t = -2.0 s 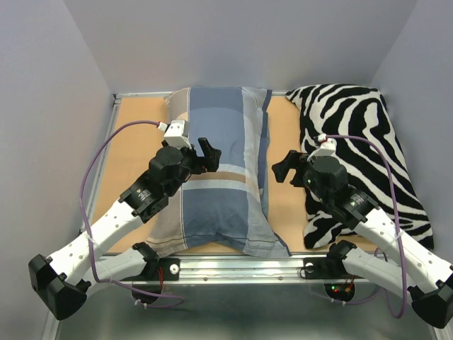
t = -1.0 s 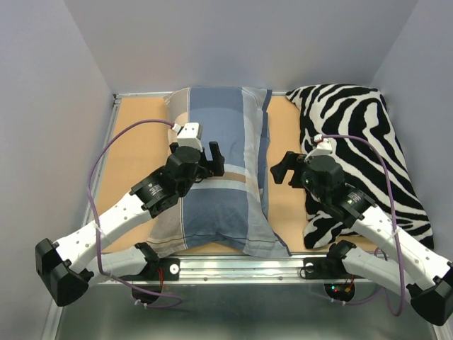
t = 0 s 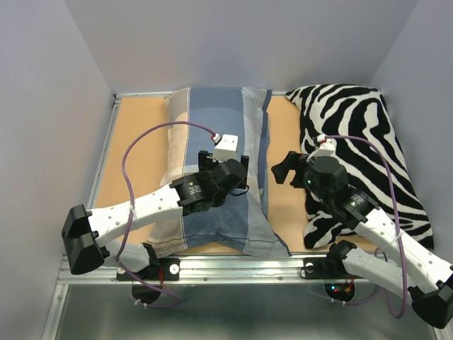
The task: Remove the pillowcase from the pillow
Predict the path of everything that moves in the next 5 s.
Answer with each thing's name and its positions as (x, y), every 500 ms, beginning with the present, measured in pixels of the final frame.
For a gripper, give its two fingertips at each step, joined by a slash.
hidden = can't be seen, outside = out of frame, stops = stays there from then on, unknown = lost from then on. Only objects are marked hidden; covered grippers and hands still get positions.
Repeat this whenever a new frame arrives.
blue striped pillowcase: (217, 171) (214, 171) (211, 171) (207, 172) (202, 176) (214, 170) (202, 160) (195, 150) (172, 157) (194, 155) (193, 159)
robot's left gripper: (214, 167)/(240, 171) (222, 173)/(228, 174) (209, 169)/(209, 169) (199, 173)/(199, 173) (192, 175)/(192, 175) (176, 154)/(176, 154) (162, 132)/(162, 132) (156, 129)/(156, 129) (149, 106)/(151, 105) (189, 110)/(202, 109) (192, 120)/(211, 119)
robot's right gripper: (272, 167)/(293, 168) (267, 169)/(289, 171) (259, 140)/(280, 145) (255, 128)/(270, 137) (257, 125)/(257, 126) (281, 94)/(281, 94) (263, 104)/(263, 104) (220, 119)/(220, 119) (202, 101)/(202, 101) (258, 138)/(258, 138) (250, 117)/(269, 120)

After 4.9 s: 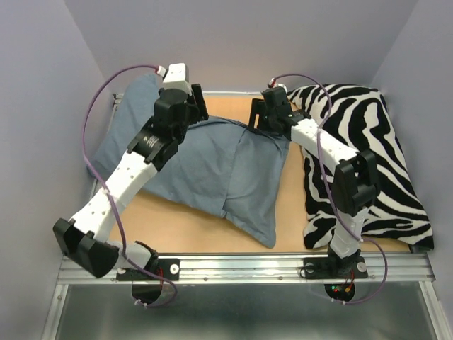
robot's left gripper: (186, 104)/(204, 103) (212, 145)/(231, 147) (217, 146)/(236, 148) (218, 146)/(219, 146) (200, 143)/(200, 143) (200, 145)/(200, 145) (200, 143)/(200, 143) (205, 143)/(205, 143) (219, 140)/(232, 141) (235, 150)/(251, 153) (236, 162)/(253, 165)
robot's right gripper: (250, 124)/(268, 126) (259, 118)/(278, 121) (246, 156)/(266, 156) (247, 159)/(262, 159) (246, 155)/(264, 156) (226, 148)/(247, 147) (258, 159)/(258, 159) (263, 183)/(263, 183) (256, 180)/(256, 180) stops

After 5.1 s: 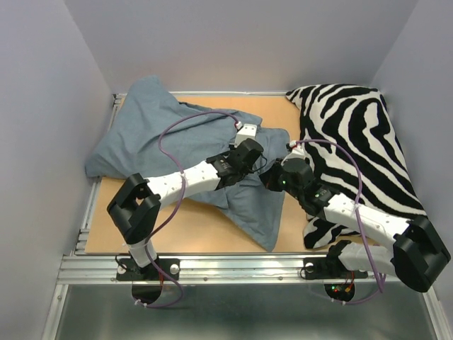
blue striped pillowcase: (191, 158) (182, 149) (177, 143) (177, 139) (175, 140) (170, 144) (172, 146) (169, 147) (173, 153) (174, 157) (174, 169)
white pillow: hidden hidden (177, 139) (175, 136) (173, 136) (168, 141) (173, 151) (175, 154) (182, 160) (186, 163) (187, 160)
robot's left gripper: (244, 162)/(245, 162) (229, 138)/(229, 138) (218, 125)/(218, 125) (214, 116)/(214, 116) (196, 109)/(196, 109) (198, 122)/(198, 122) (210, 160)/(210, 160) (214, 161)/(214, 161) (211, 171)/(211, 171) (201, 159)/(201, 159) (210, 136)/(210, 136)
robot's right gripper: (258, 177)/(258, 177) (262, 176)/(262, 176) (260, 173)/(260, 173) (265, 170)/(265, 170) (269, 172)/(269, 172) (266, 178)/(266, 178) (253, 164)/(272, 166) (244, 149)/(259, 150) (273, 135)/(274, 135) (249, 140)/(251, 141) (236, 135)/(248, 140)

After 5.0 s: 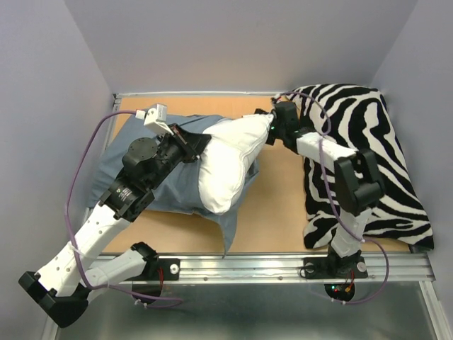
blue striped pillowcase: (174, 170) (174, 164) (177, 164) (182, 165) (185, 166) (188, 164) (191, 160) (194, 160) stops
white pillow: (187, 160) (191, 155) (194, 154) (197, 156) (199, 158) (201, 156) (203, 152) (206, 153) stops
robot's left gripper: (209, 135)/(209, 135) (217, 122)/(217, 122) (234, 123)/(234, 123) (247, 125)/(247, 125) (252, 133)/(252, 133) (254, 134)/(254, 134) (259, 117)/(267, 116) (199, 116)/(213, 114) (191, 131)/(204, 131) (185, 127)/(198, 127) (178, 126)/(198, 126)
robot's right gripper: (239, 134)/(251, 139) (273, 110)/(289, 120) (264, 140)/(272, 150) (256, 144)/(262, 152) (259, 153)/(272, 160) (253, 151)/(263, 160) (267, 143)/(267, 143) (274, 143)/(274, 143) stops

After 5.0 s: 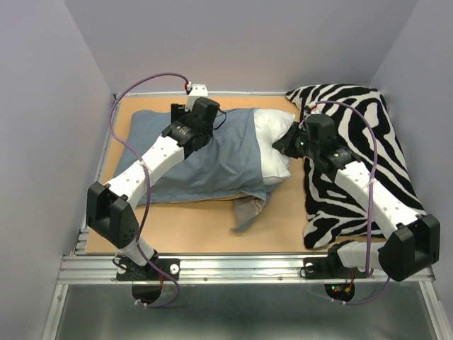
blue striped pillowcase: (195, 160) (200, 154) (200, 149) (198, 149) (224, 152) (219, 145) (219, 145) (215, 146) (233, 144) (281, 143) (277, 134)
white pillow: (207, 153) (217, 139) (242, 115) (246, 113) (264, 107) (260, 105) (260, 105) (259, 108) (272, 100) (292, 93) (261, 116)
robot's left gripper: (177, 126)/(199, 126) (175, 120)/(175, 120) (146, 123)/(146, 123) (143, 112)/(143, 112) (195, 124)/(210, 123) (226, 160)/(242, 162) (238, 153)/(238, 153) (217, 171)/(217, 171) (228, 168)/(228, 168) (293, 175)/(295, 175) (212, 157)/(220, 154)
robot's right gripper: (274, 144)/(275, 145) (274, 118)/(275, 118) (296, 88)/(297, 88) (301, 85)/(302, 85) (308, 73)/(309, 74) (304, 73)/(305, 73) (304, 72)/(305, 73) (305, 70)/(306, 71) (312, 64)/(313, 64) (286, 45)/(287, 45) (199, 82)/(199, 82)

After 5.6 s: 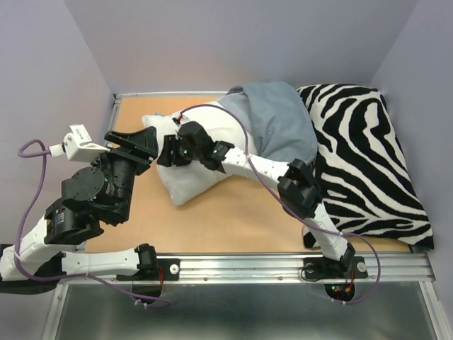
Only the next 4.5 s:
blue striped pillowcase: (273, 124) (273, 127) (265, 129) (257, 132) (250, 134) (247, 130) (247, 130) (251, 134) (257, 137) (263, 145)
white pillow: (224, 143) (220, 143) (213, 142) (205, 141) (197, 141) (194, 143) (192, 145) (191, 149) (189, 155) (183, 155)
robot's left gripper: (144, 137)/(157, 127) (167, 107)/(186, 97) (198, 126)/(216, 113) (208, 124)/(208, 124) (182, 122)/(182, 122) (180, 125)/(180, 125) (184, 126)/(184, 126) (190, 130)/(190, 130) (187, 135)/(187, 135) (170, 141)/(170, 141)
robot's right gripper: (159, 161)/(169, 159) (198, 132)/(219, 131) (260, 101)/(283, 105) (250, 122)/(258, 123) (240, 129)/(255, 129) (273, 104)/(290, 111) (230, 106)/(249, 105) (208, 114)/(230, 108) (239, 101)/(242, 101) (269, 105)/(270, 105)

